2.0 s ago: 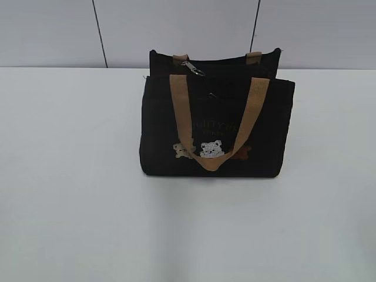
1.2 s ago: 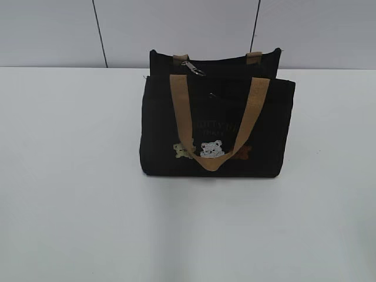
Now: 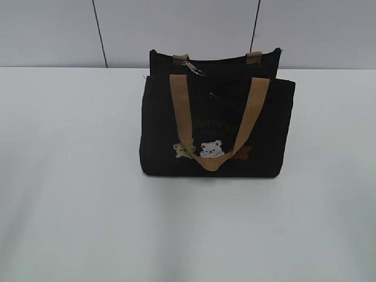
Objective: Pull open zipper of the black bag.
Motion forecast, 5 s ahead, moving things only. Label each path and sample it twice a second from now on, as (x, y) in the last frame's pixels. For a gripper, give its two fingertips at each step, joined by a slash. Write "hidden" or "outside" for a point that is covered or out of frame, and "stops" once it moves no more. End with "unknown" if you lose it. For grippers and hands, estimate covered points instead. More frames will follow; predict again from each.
silver zipper pull: (193, 68) (193, 68) (193, 68) (193, 68) (193, 68) (193, 68) (193, 67) (193, 66) (193, 66) (194, 63) (211, 56)
robot's left gripper: outside outside/(13, 35) (72, 60)/(104, 65) (127, 62)/(140, 74) (149, 62)/(159, 76) (156, 64)/(161, 69) (157, 66)/(158, 67) stops
robot's right gripper: outside outside outside outside (302, 98)/(323, 71) (217, 76)/(234, 51) (192, 75)/(206, 48) (189, 82)/(201, 56) (193, 74)/(196, 68) (197, 59)/(197, 59) (216, 53)/(216, 53)

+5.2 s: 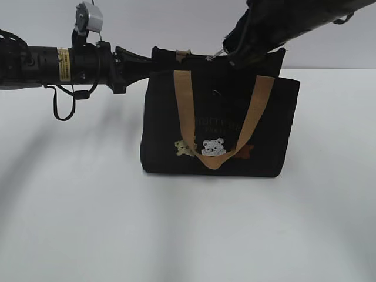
silver zipper pull: (218, 54) (271, 54) (293, 51) hidden hidden hidden hidden hidden hidden hidden hidden
robot's left gripper: (158, 65)/(159, 66) (159, 65)/(160, 66) (158, 65)/(159, 66) (148, 55)/(155, 63) (75, 26)/(92, 29) outside/(26, 59) outside/(25, 76) outside outside stops
robot's right gripper: (229, 47)/(229, 47) (294, 44)/(294, 44) (297, 45)/(299, 44) (286, 55)/(307, 42) (290, 47)/(312, 33) (302, 42)/(326, 29) (358, 71)/outside outside outside outside outside

